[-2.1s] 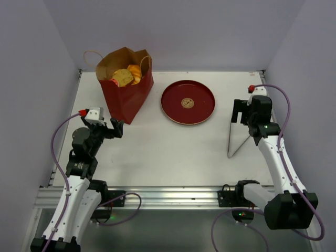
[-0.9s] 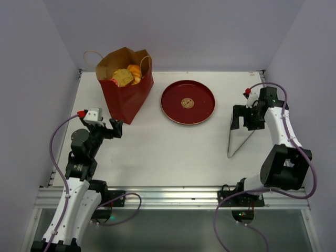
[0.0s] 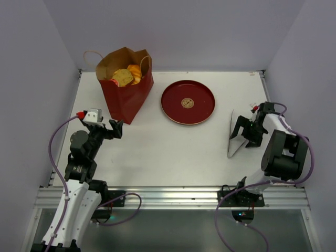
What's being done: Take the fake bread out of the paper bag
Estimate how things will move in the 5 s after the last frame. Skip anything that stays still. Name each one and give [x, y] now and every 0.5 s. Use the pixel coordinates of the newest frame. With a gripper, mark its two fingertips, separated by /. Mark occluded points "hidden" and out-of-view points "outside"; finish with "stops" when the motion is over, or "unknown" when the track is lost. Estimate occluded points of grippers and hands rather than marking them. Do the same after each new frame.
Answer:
metal tongs: [239, 134] [237, 132] [236, 130] [237, 130] [238, 129] [237, 128] [236, 126] [237, 123] [233, 119] [229, 113] [227, 112]
robot's left gripper: [103, 117]/[122, 119] [103, 117]/[122, 120] [103, 117]/[122, 120] [104, 117]/[123, 120] [104, 117]/[123, 120] [104, 117]/[123, 120] [104, 117]/[123, 120] [107, 117]/[125, 121] [111, 116]/[129, 122] stops
robot's right gripper: [230, 138]/[246, 146] [229, 132]/[244, 140] [226, 133]/[242, 139] [228, 134]/[244, 139] [231, 133]/[242, 136] [234, 132]/[239, 133] [234, 130]/[238, 130] [239, 128]/[242, 127] [232, 125]/[235, 124] [228, 120]/[234, 116] [227, 118]/[233, 114]

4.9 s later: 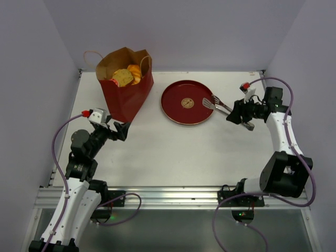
red paper bag: [125, 85] [125, 85] [125, 85] [125, 85] [125, 85] [125, 84] [124, 88] [126, 94] [132, 100] stops
metal tongs: [228, 112] [224, 112] [222, 113] [220, 115] [219, 115] [219, 115] [218, 113] [210, 113] [188, 115] [173, 107] [167, 104]
bread slice: [123, 78] [123, 78] [123, 78] [123, 78] [123, 78] [123, 77] [122, 82] [124, 90] [132, 97] [133, 100] [133, 100]
braided bread loaf: [130, 79] [130, 79] [130, 79] [130, 79] [130, 79] [131, 79] [129, 85] [130, 94] [134, 102] [134, 105] [134, 106]
oval brown bun: hidden hidden hidden hidden hidden hidden hidden [118, 82] [120, 94] [121, 97] [121, 97]
triangular sandwich: hidden hidden hidden hidden hidden hidden hidden [138, 101] [143, 105] stops
robot's left gripper: [112, 115]/[130, 122] [111, 102]/[129, 107] [97, 63]/[114, 61] [90, 62]/[104, 58] [94, 74]/[106, 72] [102, 75]/[106, 74] [106, 70]/[106, 70] [112, 78]/[112, 78] [118, 85]/[118, 85] [120, 88]/[120, 88] [121, 89]/[121, 89]
robot's right gripper: [227, 118]/[233, 115] [223, 119]/[229, 114] [220, 120]/[226, 116] [219, 121]/[224, 117] [219, 123]/[223, 118] [219, 123]/[223, 119] [219, 123]/[223, 119] [214, 116]/[218, 110] [188, 122]/[190, 116] [172, 112]/[176, 105] [167, 107]/[171, 100]

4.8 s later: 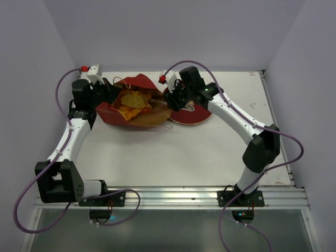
metal tongs: [168, 103] [165, 104] [166, 107] [183, 106] [215, 100] [217, 95] [217, 95] [219, 96] [222, 93] [199, 109] [175, 123]
bread slice: [133, 100] [133, 101] [133, 103] [147, 102] [184, 88] [193, 86] [195, 88] [197, 89] stops
oval brown bun: [121, 97] [121, 97] [121, 98] [121, 98] [121, 98] [121, 99] [121, 100] [121, 100] [121, 100] [121, 102] [121, 104]
robot's left gripper: [121, 89]/[121, 89] [121, 89]/[121, 89] [121, 90]/[121, 90] [119, 89]/[120, 89] [118, 90]/[118, 90] [119, 92]/[119, 92] [119, 93]/[119, 93] [119, 93]/[119, 93] [119, 93]/[119, 93] [119, 95]/[119, 95] [119, 97]/[119, 97]
robot's right gripper: [168, 107]/[172, 101] [165, 108]/[170, 102] [165, 111]/[167, 109] [183, 113]/[184, 110] [222, 106]/[224, 104] [219, 101]/[222, 100] [219, 102]/[221, 101] [219, 100]/[225, 99] [222, 97]/[228, 96] [196, 116]/[199, 110] [173, 132]/[174, 126]

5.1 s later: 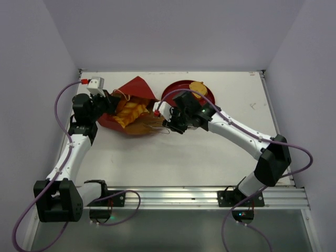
metal tongs: [170, 125] [165, 123] [162, 121] [160, 122] [160, 124] [158, 125] [157, 125] [155, 124] [153, 122] [152, 119] [154, 117]
robot's right gripper: [172, 130]/[173, 124] [168, 125]/[170, 123] [162, 125]/[165, 125] [158, 126]/[161, 127] [157, 127]/[161, 129] [157, 128]/[161, 131] [155, 128]/[159, 130] [153, 125]/[158, 128] [153, 123]/[157, 127] [151, 122]/[155, 125] [153, 120]/[156, 123]

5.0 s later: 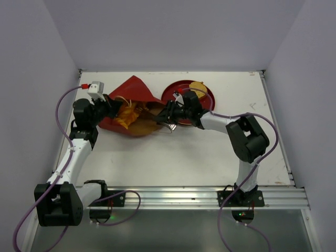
red paper bag: [131, 107] [133, 110] [134, 111] [134, 111] [134, 112] [135, 112] [135, 113] [135, 112] [135, 110] stops
metal tongs: [154, 117] [162, 117] [168, 117] [172, 120] [174, 121] [173, 121] [172, 119] [171, 114] [172, 110] [174, 110] [175, 111]
braided bread loaf: [129, 112] [135, 113] [140, 115] [143, 117] [146, 120] [148, 120] [149, 120] [147, 116] [146, 110] [145, 106] [143, 105]
small croissant: hidden [121, 127] [125, 129] [129, 130] [131, 130] [133, 131] [134, 131] [134, 129] [135, 127] stops
oval brown bun: [119, 107] [121, 109] [123, 110] [124, 112] [127, 116] [129, 117] [129, 117] [129, 116] [129, 113] stops
robot's left gripper: [121, 102]/[122, 102] [120, 101]/[121, 101] [120, 101]/[120, 101] [120, 101]/[120, 101] [121, 103]/[122, 103] [123, 103]/[123, 103] [124, 103]/[124, 103] [122, 100]/[123, 100] [119, 94]/[119, 94] [118, 91]/[119, 91] [118, 90]/[119, 90]
robot's right gripper: [154, 120]/[157, 123] [160, 119]/[163, 121] [167, 119]/[170, 121] [171, 123]/[174, 124] [173, 124]/[176, 125] [172, 124]/[177, 125] [171, 124]/[175, 125] [170, 120]/[174, 121] [170, 113]/[174, 113] [174, 115]/[178, 115] [176, 115]/[179, 113]

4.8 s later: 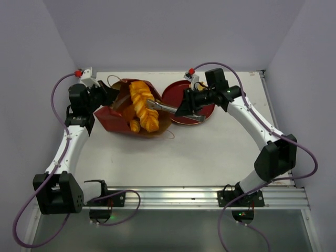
red paper bag: [134, 109] [134, 108] [133, 110] [131, 115] stops
metal tongs: [175, 111] [175, 110] [198, 96] [205, 94] [200, 100] [195, 103] [195, 101] [196, 99] [198, 104] [179, 124] [164, 129]
braided bread loaf: [144, 106] [141, 104] [166, 81] [182, 82] [177, 94] [174, 103] stops
small croissant: [135, 125] [136, 122] [133, 126] [129, 133] stops
oval brown bun: [129, 113] [130, 111] [128, 113] [125, 119] stops
triangular sandwich: hidden hidden [142, 112] [139, 117] [138, 118] [137, 118] [137, 118] [137, 118] [137, 118] [136, 116] [136, 115]
robot's left gripper: [118, 90]/[119, 90] [118, 90]/[118, 90] [116, 92]/[117, 92] [114, 102]/[115, 102] [112, 103]/[113, 103] [112, 102]/[113, 103] [112, 102]/[113, 102] [112, 102]/[113, 102] [113, 102]/[113, 102] [114, 101]/[115, 101] [115, 100]/[115, 100]
robot's right gripper: [175, 115]/[178, 114] [176, 114]/[179, 112] [198, 102]/[201, 99] [203, 101]/[208, 100] [199, 109]/[203, 107] [195, 107]/[199, 106] [194, 105]/[200, 103] [196, 104]/[202, 101] [199, 107]/[204, 104] [181, 132]/[183, 125] [163, 134]/[166, 130]

